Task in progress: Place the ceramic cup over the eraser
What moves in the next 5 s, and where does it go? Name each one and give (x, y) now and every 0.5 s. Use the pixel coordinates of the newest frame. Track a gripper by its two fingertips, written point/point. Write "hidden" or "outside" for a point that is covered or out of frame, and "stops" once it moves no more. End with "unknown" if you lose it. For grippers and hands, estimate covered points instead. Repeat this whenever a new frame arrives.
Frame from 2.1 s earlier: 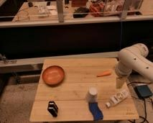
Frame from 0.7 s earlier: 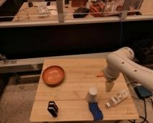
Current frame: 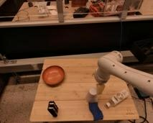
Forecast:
white ceramic cup: (92, 95) (92, 95) (92, 95) (92, 95) (92, 95) (92, 95) (91, 94) (90, 93) (89, 93) (89, 92) (88, 91)
robot's right gripper: (98, 95)/(92, 78) (94, 96)/(89, 80) (93, 97)/(88, 81) (92, 98)/(87, 83) (92, 99)/(87, 83) (91, 99)/(87, 83) (90, 98)/(86, 83) (89, 98)/(85, 83) (88, 98)/(84, 83) (87, 97)/(84, 83) (86, 97)/(83, 82)

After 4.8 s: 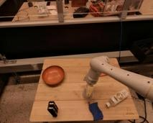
white ceramic cup: (88, 92) (88, 91) (87, 91) (88, 90) (88, 89) (88, 87) (86, 84) (83, 84) (78, 83) (74, 85) (70, 87)
robot's right gripper: (87, 97)/(83, 82) (86, 96)/(83, 83) (84, 94)/(82, 84) (83, 91)/(81, 85) (82, 86)/(82, 85) (82, 85)/(81, 83) (80, 84)/(80, 83) (77, 84)/(76, 82) (70, 84)/(69, 83) (65, 85)/(64, 84) (59, 89)/(58, 88)

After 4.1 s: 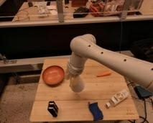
white ceramic cup: (77, 83) (73, 85) (69, 87) (65, 89) (61, 91) (57, 92) (49, 94) (47, 99) (49, 103) (50, 105) (51, 107)
robot's right gripper: (69, 85)/(68, 83) (63, 86)/(62, 85) (58, 90)/(57, 88) (54, 94)/(53, 92) (52, 96)/(51, 94) (50, 95)/(49, 94) (42, 97)/(41, 95) (39, 102)/(37, 101) (41, 106)/(39, 105) (41, 107)/(39, 106) (45, 111)/(35, 105)

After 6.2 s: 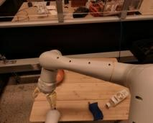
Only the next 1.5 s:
robot's right gripper: (51, 112)/(35, 103) (44, 110)/(40, 107) (43, 108)/(42, 108) (43, 109)/(41, 108)

